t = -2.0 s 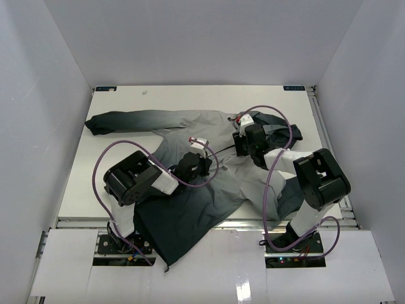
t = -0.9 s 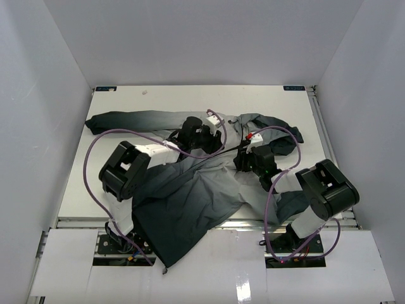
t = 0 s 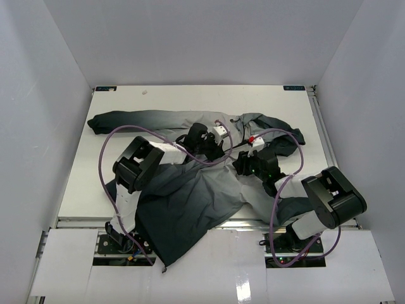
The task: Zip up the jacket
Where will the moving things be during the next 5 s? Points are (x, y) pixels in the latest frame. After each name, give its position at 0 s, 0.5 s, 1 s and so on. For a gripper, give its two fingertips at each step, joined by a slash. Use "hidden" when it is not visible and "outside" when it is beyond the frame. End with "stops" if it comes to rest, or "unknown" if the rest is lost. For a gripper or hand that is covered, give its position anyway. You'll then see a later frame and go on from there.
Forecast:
robot's left gripper: (224, 154)/(224, 154) (216, 156)/(216, 156) (214, 153)/(214, 153) (214, 152)/(214, 152) (213, 152)/(213, 152) (213, 152)/(213, 152) (214, 156)/(214, 156) (213, 157)/(213, 157) (212, 157)/(212, 157) (212, 158)/(212, 158) (211, 161)/(211, 161)
robot's right gripper: (233, 162)/(240, 160) (233, 136)/(244, 134) (225, 136)/(236, 131) (219, 140)/(228, 135) (221, 140)/(227, 138) (223, 142)/(229, 140) (222, 151)/(225, 150) (230, 145)/(230, 145) (230, 144)/(230, 144) (221, 146)/(229, 141) (220, 152)/(226, 149)

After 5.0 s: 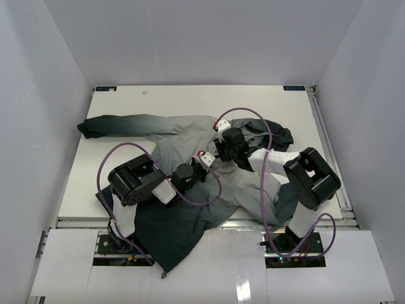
robot's right gripper: (220, 152)/(226, 149) (225, 151)/(227, 150) (229, 148)/(232, 147) (223, 149)/(227, 146) (218, 149)/(223, 148) (220, 154)/(225, 154) (225, 152)/(230, 152) (221, 152)/(228, 152) (224, 152)/(227, 152) stops

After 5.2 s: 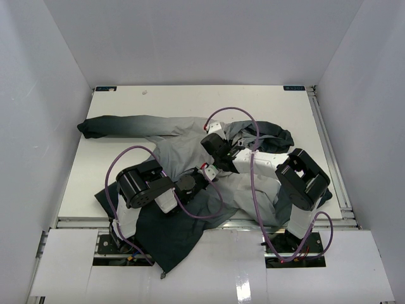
grey and dark green jacket: (199, 181) (199, 181) (199, 181) (199, 181) (199, 181) (199, 181) (199, 181) (198, 181) (197, 182) (198, 181) (206, 175)
robot's left gripper: (212, 168)/(212, 168) (212, 168)/(212, 168) (212, 168)/(212, 168) (212, 168)/(212, 168) (212, 168)/(212, 168) (212, 168)/(212, 168) (212, 168)/(212, 168) (211, 169)/(211, 169) (208, 169)/(208, 169) (212, 162)/(212, 162) (222, 138)/(222, 138)
robot's right gripper: (223, 152)/(225, 152) (222, 151)/(225, 149) (222, 153)/(225, 151) (220, 152)/(226, 149) (221, 155)/(226, 152) (223, 154)/(224, 154) (225, 154)/(226, 154) (225, 154)/(225, 154) (235, 139)/(235, 139) (239, 128)/(239, 128) (251, 111)/(251, 111)

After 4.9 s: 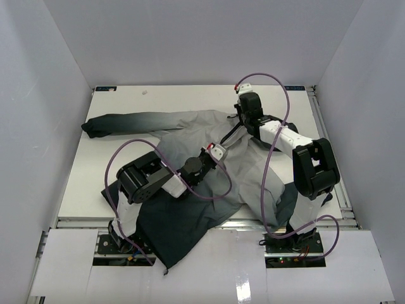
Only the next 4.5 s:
grey and dark green jacket: (203, 177) (207, 173) (208, 171) (208, 171) (208, 171) (208, 170) (209, 169) (214, 156) (216, 153) (216, 153)
robot's left gripper: (220, 145)/(220, 145) (217, 139)/(227, 148) (205, 125)/(224, 133) (195, 151)/(212, 161) (187, 158)/(202, 170) (185, 159)/(203, 169) (172, 154)/(191, 160) (172, 155)/(192, 161) (177, 157)/(195, 165) (186, 159)/(203, 171)
robot's right gripper: (247, 114)/(247, 114) (249, 107)/(260, 105) (242, 115)/(261, 113) (247, 156)/(266, 153) (250, 158)/(269, 155) (236, 171)/(253, 169) (218, 162)/(235, 162) (225, 132)/(240, 137) (241, 129)/(260, 130) (251, 149)/(270, 147)

